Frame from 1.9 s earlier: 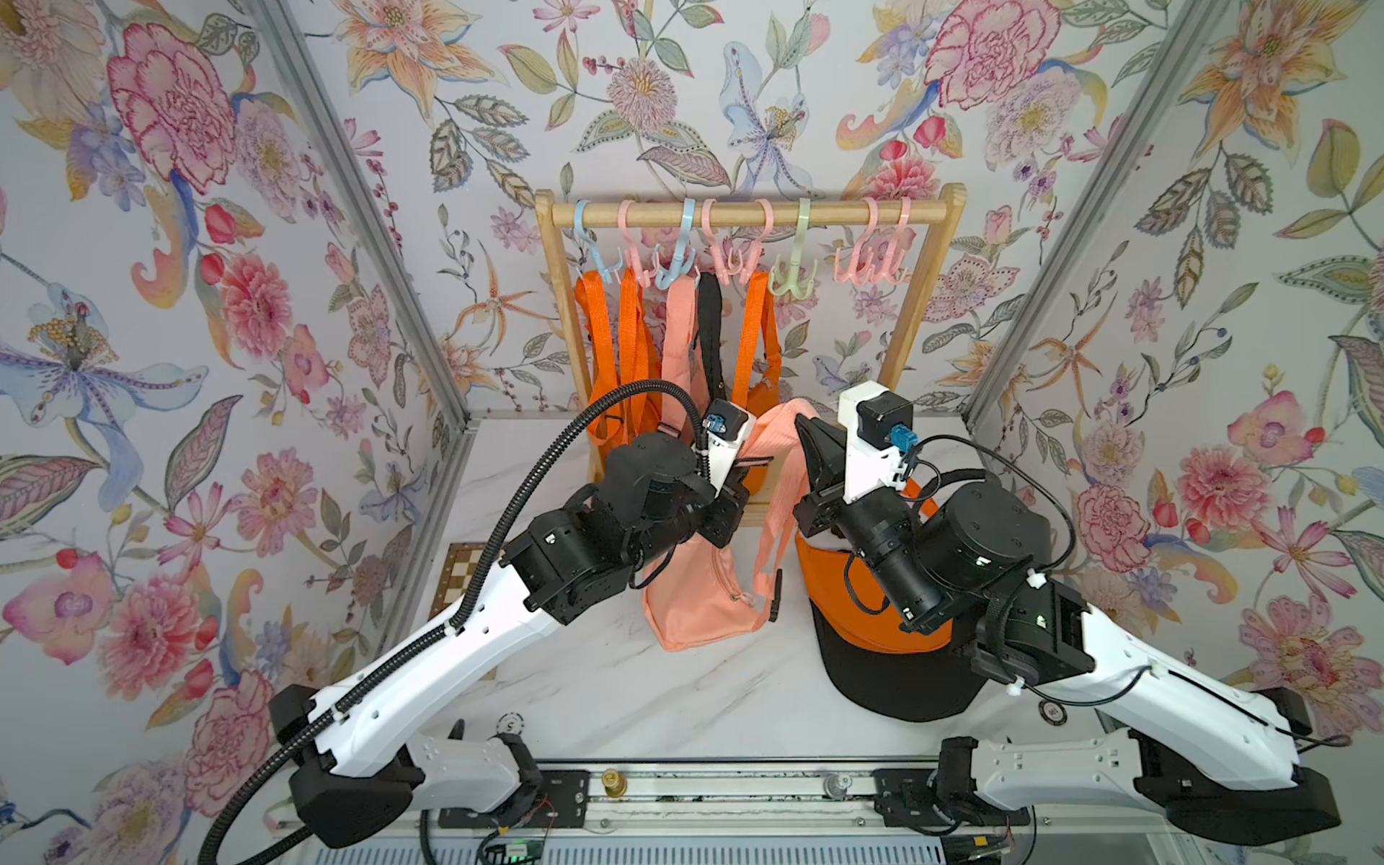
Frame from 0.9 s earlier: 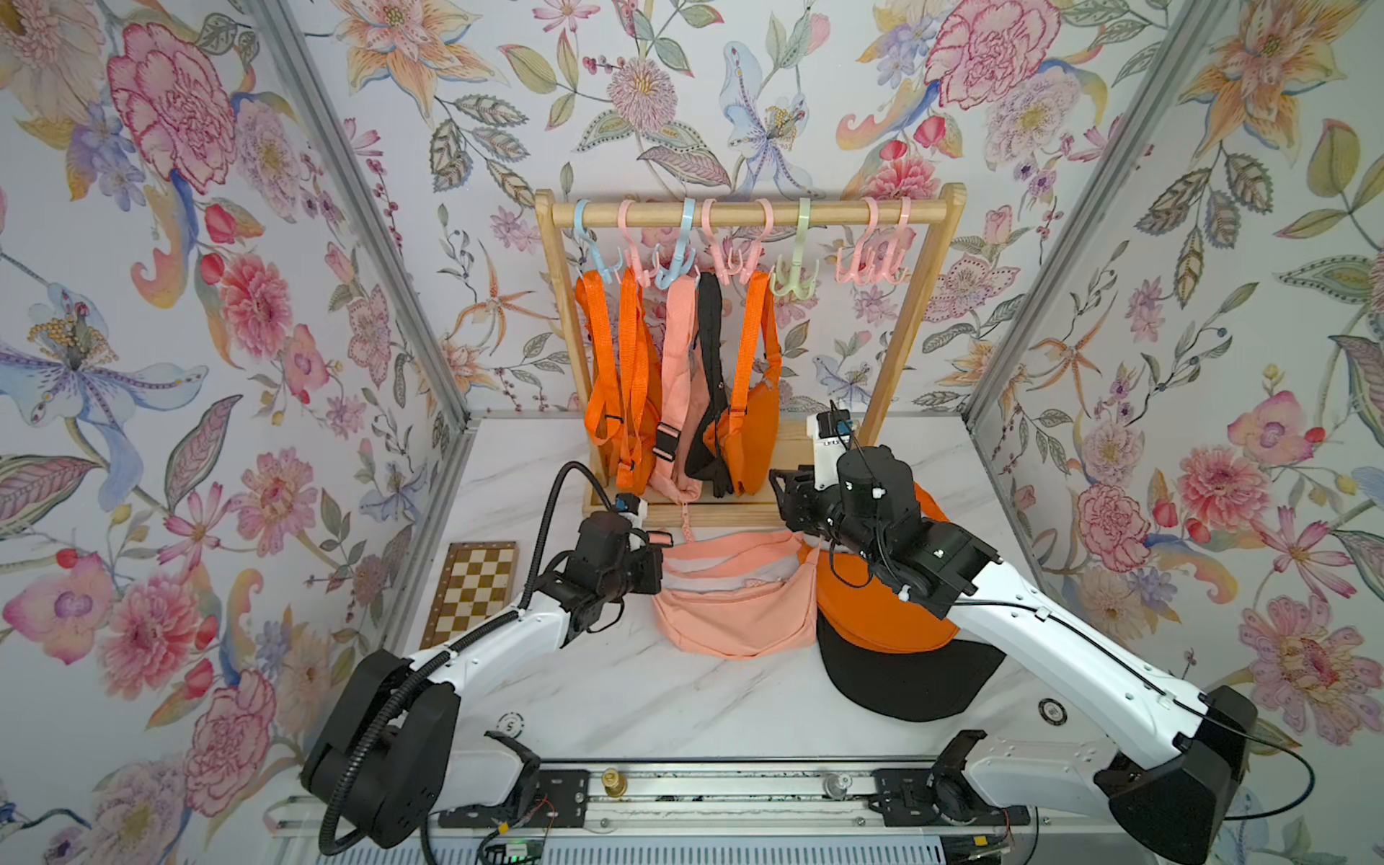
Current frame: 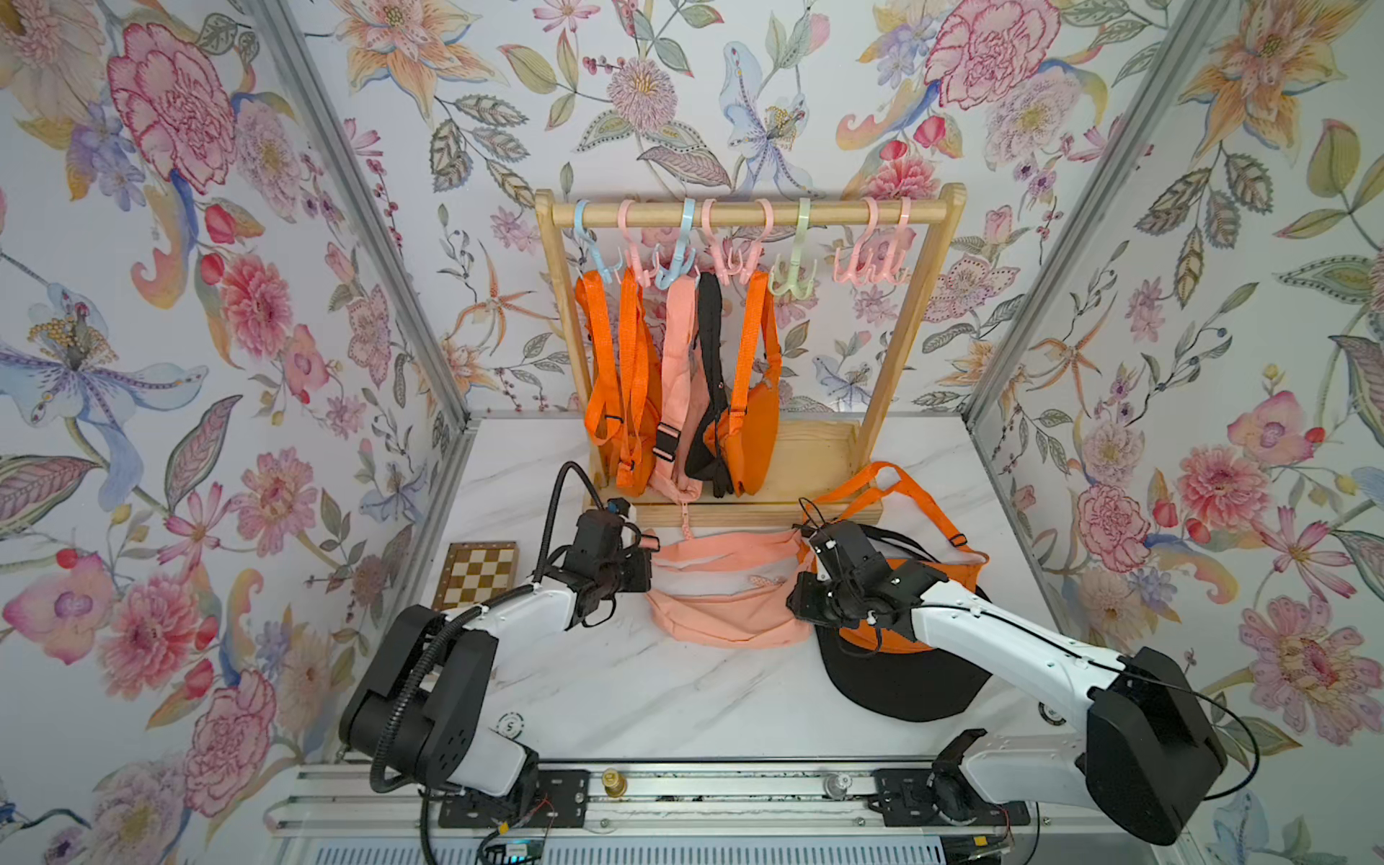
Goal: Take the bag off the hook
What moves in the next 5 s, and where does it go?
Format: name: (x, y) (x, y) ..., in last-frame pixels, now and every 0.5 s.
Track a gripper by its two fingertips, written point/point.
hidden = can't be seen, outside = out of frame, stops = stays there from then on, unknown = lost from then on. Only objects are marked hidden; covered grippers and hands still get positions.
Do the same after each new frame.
pink zippered sling bag: (731, 595) (721, 569) stops
robot's left gripper: (647, 564)/(648, 564) (658, 508)/(660, 508) (633, 508)/(681, 508) (673, 423)/(716, 434) (711, 373)/(760, 387) (716, 346)/(764, 359) (751, 339)/(753, 339) (733, 331)/(766, 341) (743, 341)/(745, 342) (738, 326)/(739, 326) (758, 294)/(760, 295)
robot's right gripper: (788, 603)/(800, 606) (770, 562)/(772, 563) (777, 530)/(811, 540) (779, 384)/(799, 383) (746, 344)/(769, 340) (745, 301)/(754, 299) (746, 279)/(746, 279) (763, 237)/(764, 237) (765, 280)/(766, 280) (802, 272)/(803, 271) (779, 223)/(780, 223)

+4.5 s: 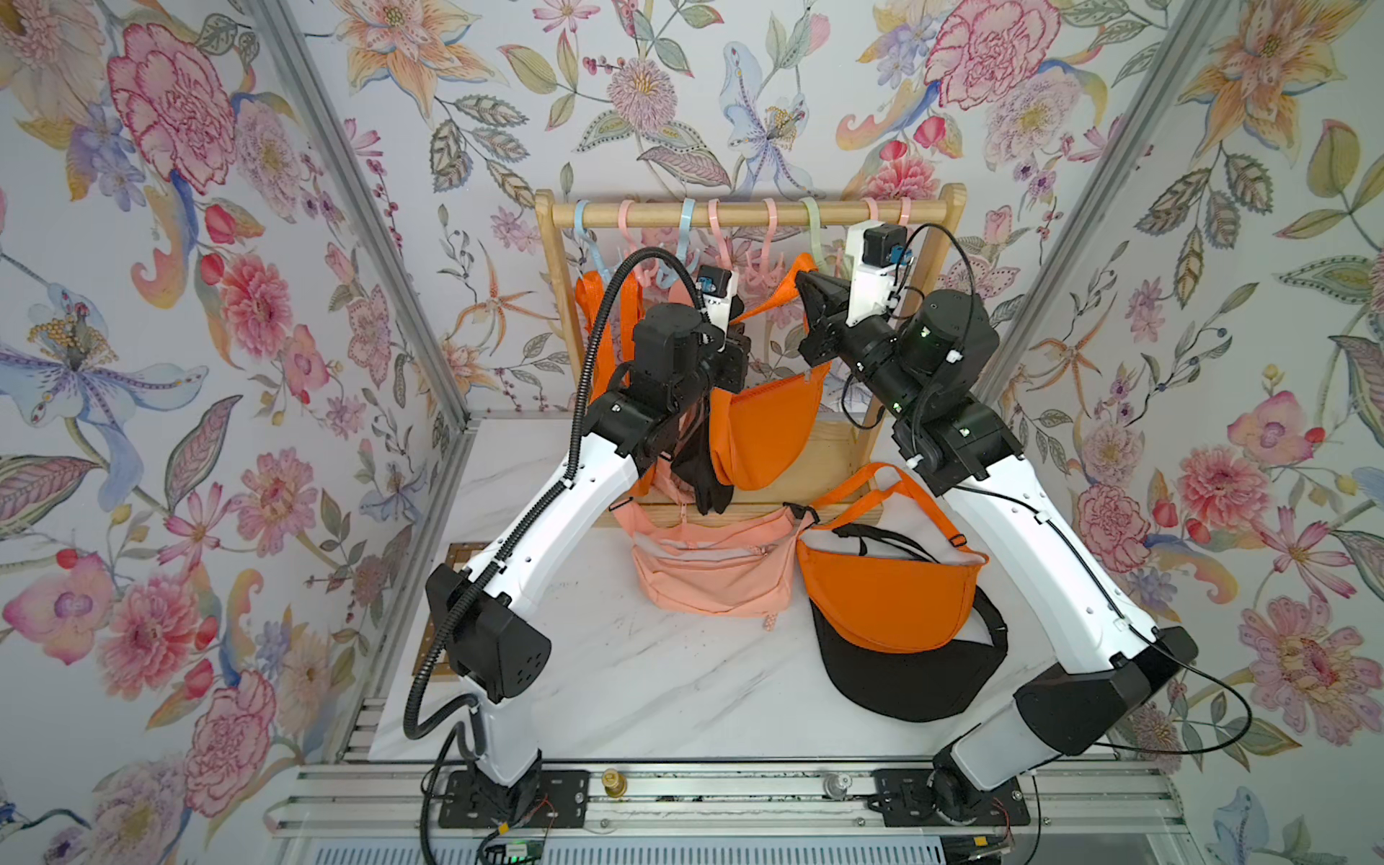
orange crescent bag: (765, 409) (759, 396) (761, 399) (742, 426) (755, 426) (737, 436) (767, 413) (766, 395) (788, 400) (775, 427) (713, 513)
robot's left gripper: (738, 326)/(739, 326) (756, 295)/(759, 296) (761, 303)/(763, 304) (719, 334)/(753, 345) (649, 329)/(720, 343) (626, 339)/(700, 354) (632, 357)/(703, 373) (640, 361)/(709, 378) (670, 376)/(733, 394) (671, 368)/(735, 386) (589, 371)/(665, 393)
robot's right gripper: (800, 274)/(801, 274) (781, 225)/(781, 225) (771, 234)/(771, 234) (760, 278)/(761, 278) (744, 322)/(745, 321) (742, 362)/(743, 361) (802, 301)/(803, 301) (784, 235)/(785, 235) (843, 222)/(844, 222) (789, 276)/(789, 276) (714, 330)/(715, 330)

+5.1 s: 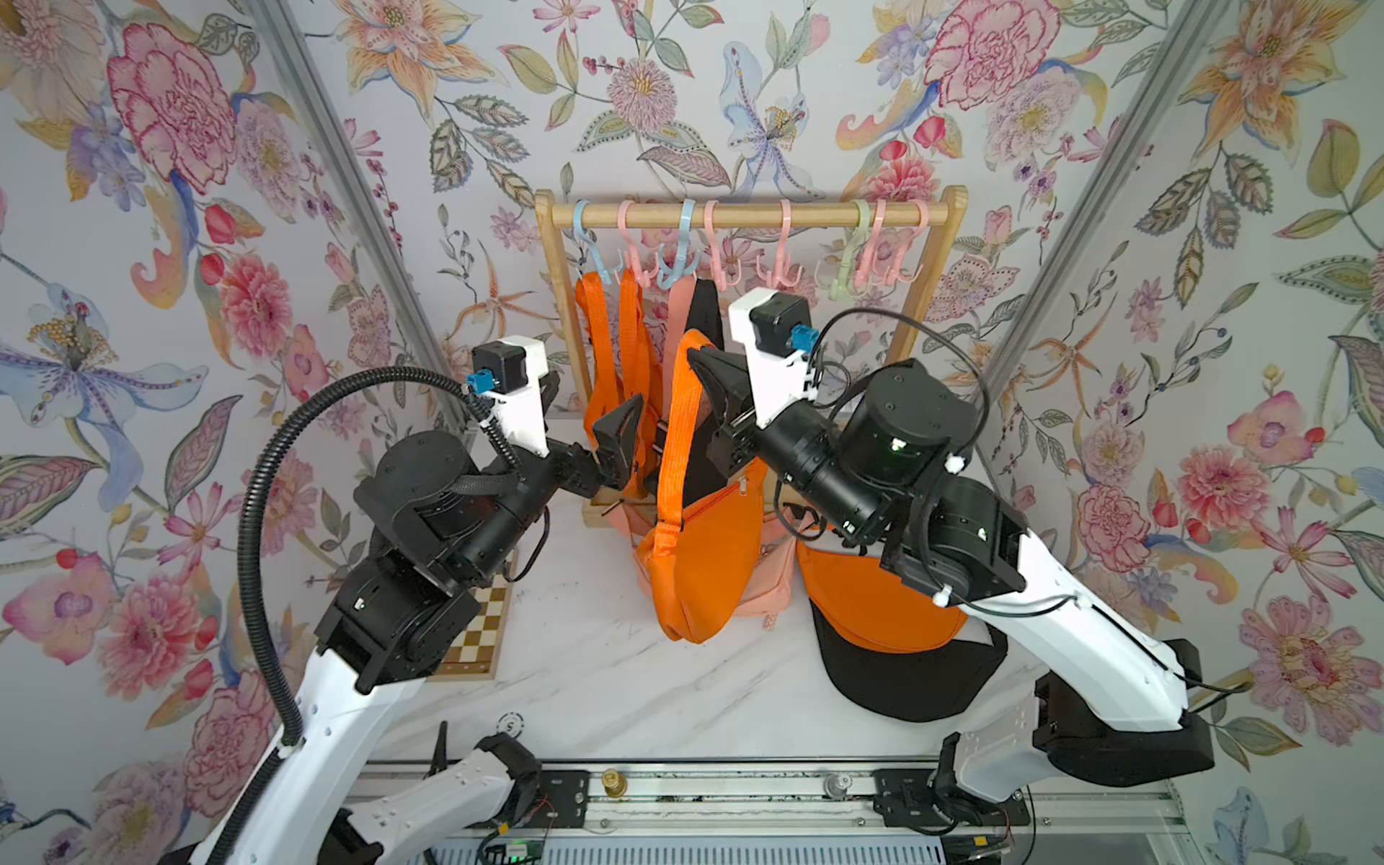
orange crescent bag: (703, 532) (651, 595) (680, 614) (709, 633) (721, 632) (722, 622) stops
black crescent bag: (692, 439) (692, 439) (692, 439) (692, 439) (692, 439) (692, 438) (692, 435) (693, 434) (698, 431) (716, 420) (736, 414)
robot's left gripper: (566, 378)/(645, 399) (555, 436)/(629, 461) (536, 455)/(612, 471) (525, 442)/(604, 447) (550, 442)/(625, 449) (574, 474)/(639, 485) (581, 469)/(642, 479) (631, 405)/(689, 417) (719, 420)/(726, 422) (736, 410)/(764, 415) (686, 403)/(740, 413)
robot's right gripper: (690, 353)/(691, 352) (639, 405)/(640, 405) (667, 488)/(668, 487) (718, 501)/(720, 500) (751, 469)/(752, 468) (735, 538)/(749, 535) (752, 507)/(779, 504) (711, 387)/(741, 380) (689, 357)/(716, 351) (719, 338)/(720, 338) (746, 320)/(747, 320)

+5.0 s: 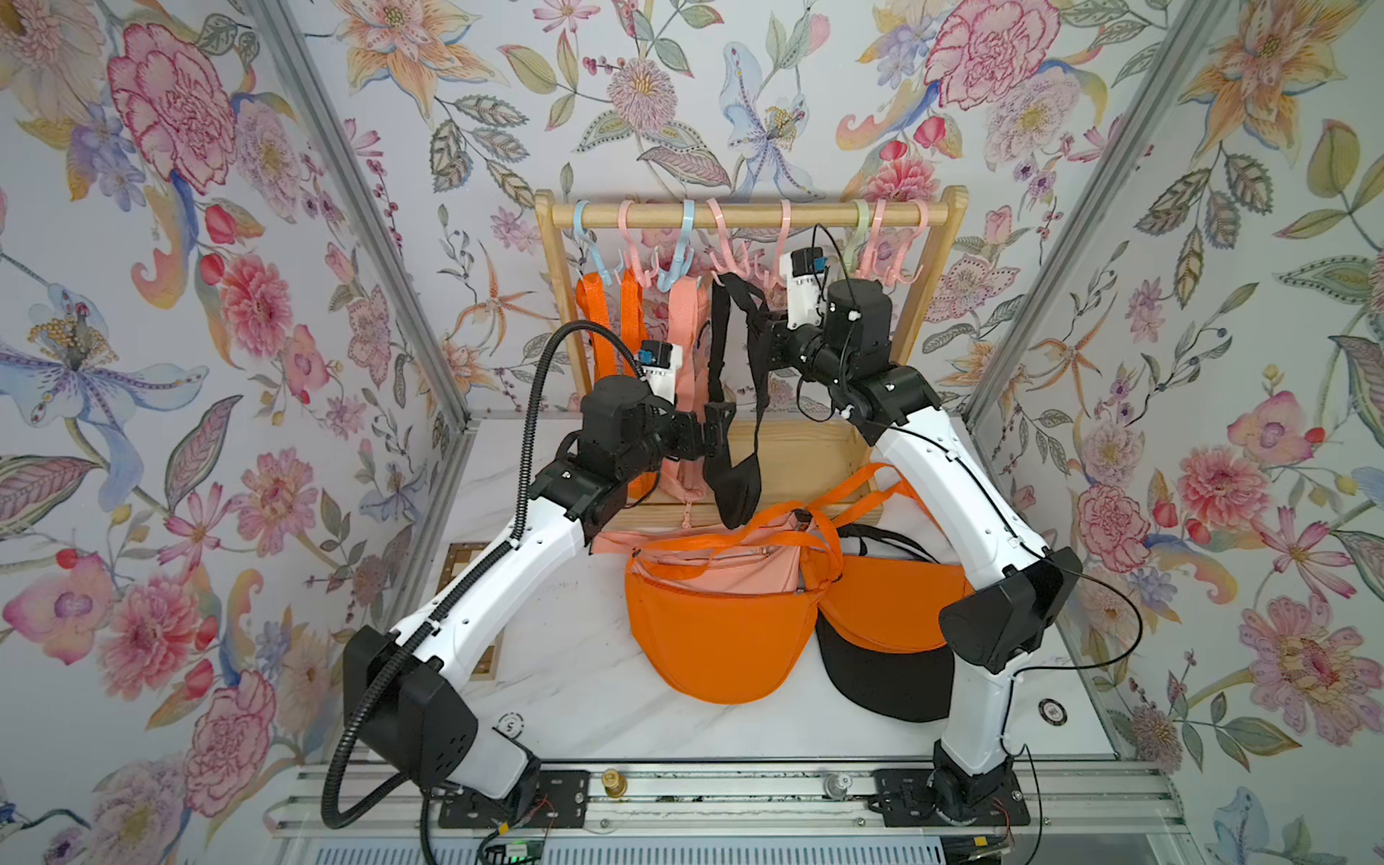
black crescent bag: (737, 413) (768, 389) (727, 381) (742, 394) (757, 425) (778, 396) (768, 421) (802, 377) (735, 385) (759, 365) (758, 431)
robot's left gripper: (681, 399)/(735, 408) (700, 412)/(710, 413) (696, 407)/(698, 407) (692, 399)/(693, 399) (665, 389)/(716, 392) (690, 326)/(750, 353) (727, 291)/(759, 307) (740, 291)/(742, 291) (724, 268)/(736, 272) (705, 260)/(710, 262) (614, 277)/(621, 279)
robot's right gripper: (747, 317)/(748, 317) (755, 270)/(755, 270) (718, 255)/(719, 255) (720, 279)/(721, 279) (765, 309)/(765, 308) (777, 284)/(778, 283) (798, 272)/(799, 271) (816, 264)/(816, 263) (760, 237)/(760, 237) (755, 232)/(755, 232) (779, 284)/(780, 283)

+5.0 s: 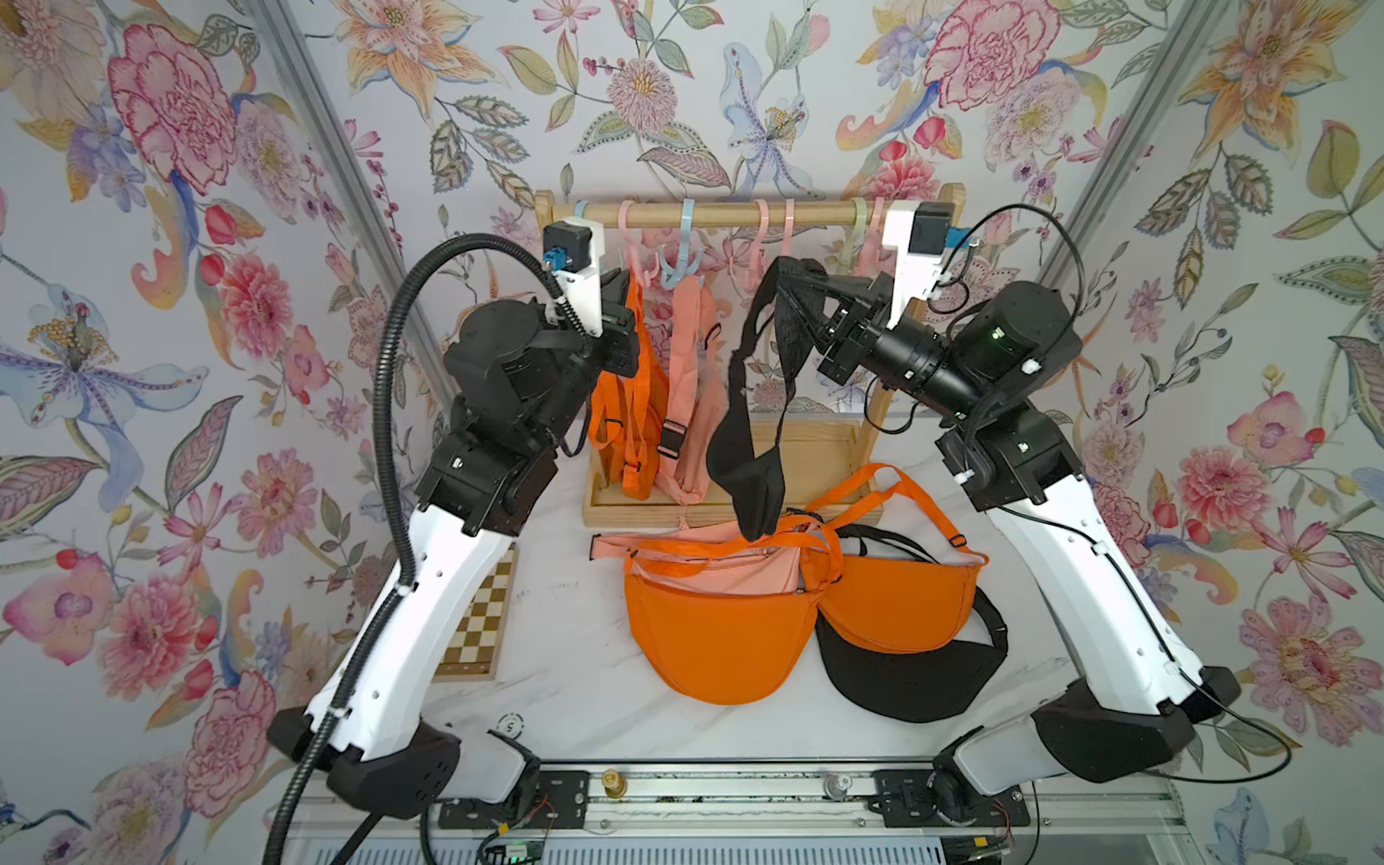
black crescent bag: (759, 420) (746, 595) (612, 523) (586, 568) (569, 560) (577, 540) (584, 538) (587, 539) (575, 539) (575, 561) (589, 548)
robot's left gripper: (622, 274)/(629, 275) (510, 339)/(539, 342) (422, 391)/(519, 384) (430, 405)/(524, 397) (472, 402)/(559, 401) (486, 419)/(569, 420) (537, 507)/(605, 510) (589, 522)/(591, 522) (536, 473)/(540, 473) (588, 524)/(594, 525) (579, 475)/(633, 476)
robot's right gripper: (779, 279)/(780, 278) (668, 416)/(669, 415) (582, 410)/(582, 409) (585, 473)/(585, 473) (593, 476)/(594, 475) (619, 442)/(620, 441) (627, 442)/(628, 442) (630, 445)/(631, 445) (604, 471)/(604, 470) (628, 490)/(629, 490) (639, 484)/(640, 483)

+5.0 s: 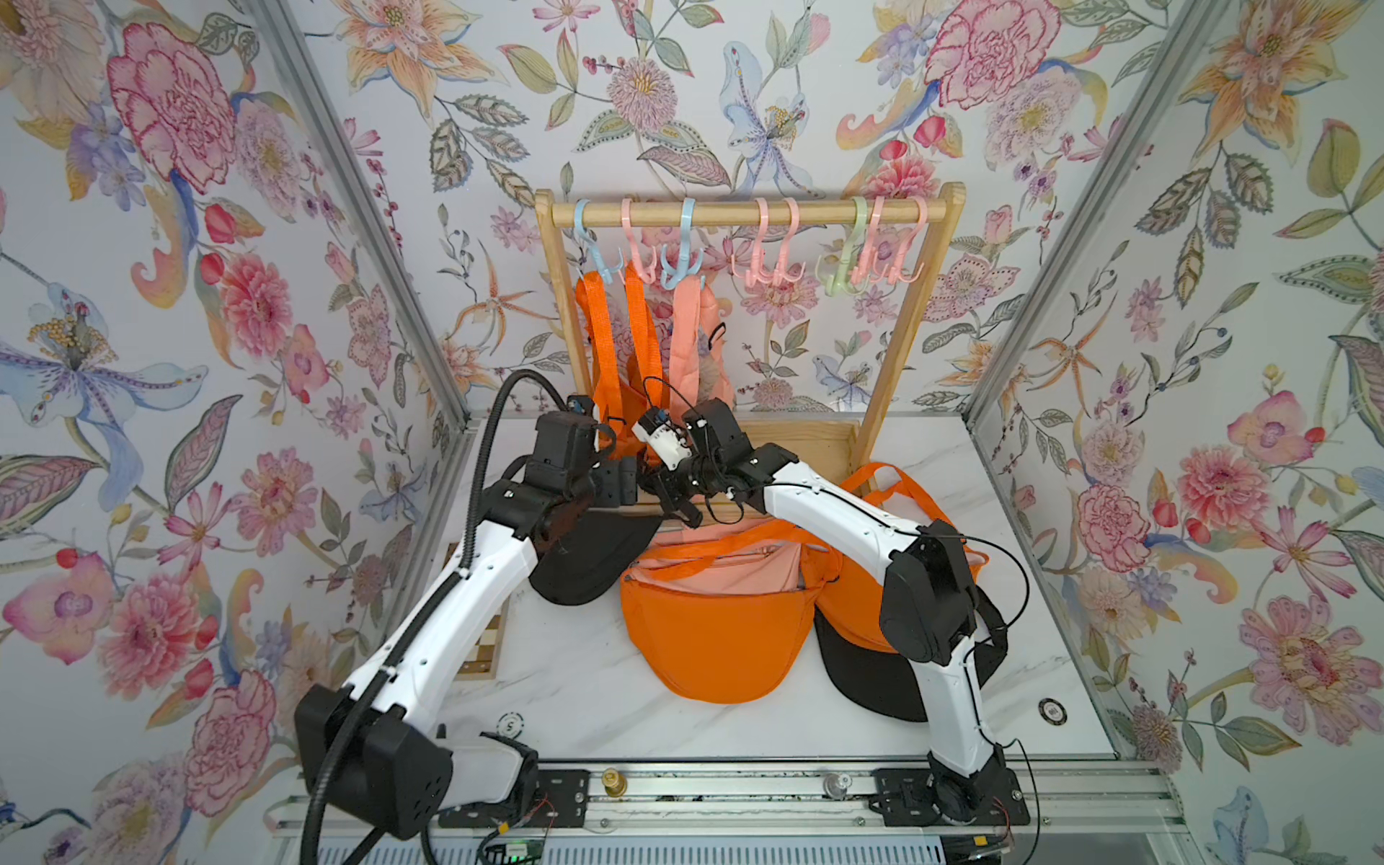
pink bag with black buckle: (694, 396) (694, 396) (694, 396) (694, 396) (694, 396) (697, 393) (711, 384) (732, 367) (744, 383) (708, 448) (672, 493)
robot's left gripper: (575, 471)/(632, 471) (529, 476)/(592, 465) (518, 470)/(580, 457) (557, 428)/(615, 422) (620, 366)/(673, 369) (647, 358)/(654, 359) (646, 364)/(651, 364) (644, 367)/(648, 367) (621, 369)/(664, 370) (551, 372)/(620, 374) (557, 456)/(621, 482)
robot's right gripper: (639, 485)/(640, 484) (612, 545)/(612, 544) (598, 591)/(609, 573) (666, 455)/(690, 437) (682, 350)/(708, 343) (687, 333)/(687, 333) (707, 277)/(708, 277) (739, 229)/(740, 228) (729, 255)/(730, 255) (690, 316)/(691, 315) (651, 330)/(653, 329)

